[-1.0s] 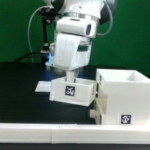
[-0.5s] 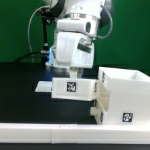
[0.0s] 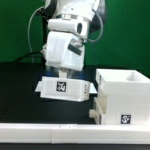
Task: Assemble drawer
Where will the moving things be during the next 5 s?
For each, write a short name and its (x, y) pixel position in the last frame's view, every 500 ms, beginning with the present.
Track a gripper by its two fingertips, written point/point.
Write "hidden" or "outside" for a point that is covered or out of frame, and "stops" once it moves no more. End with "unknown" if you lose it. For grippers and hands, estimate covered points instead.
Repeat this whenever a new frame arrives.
white drawer with round knob: (65, 89) (56, 95) (73, 92) (79, 92) (81, 94) (84, 97) (83, 97) (82, 97) (79, 98) (75, 96) (79, 91)
gripper: (63, 87)/(63, 87) (53, 83)/(53, 83) (66, 80)/(66, 79) (67, 81)/(67, 80) (67, 83)/(67, 83) (71, 85)/(71, 84) (70, 85)/(70, 85) (70, 86)/(70, 85) (65, 86)/(65, 85) (61, 86)/(61, 85) (66, 81)/(66, 80)

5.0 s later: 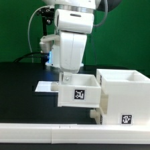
white drawer with round knob: (79, 91) (81, 92) (82, 95) (85, 96) (90, 96) (99, 96) (102, 96) (102, 96) (102, 96) (110, 95) (119, 94)
gripper: (66, 81)/(66, 80) (68, 82)/(68, 81) (69, 85)/(69, 84) (73, 86)/(73, 86) (77, 86)/(77, 86) (86, 87)/(86, 86) (87, 86)/(86, 82) (80, 78)/(78, 70) (64, 93)/(65, 82) (78, 95)/(79, 84) (87, 94)/(88, 84)

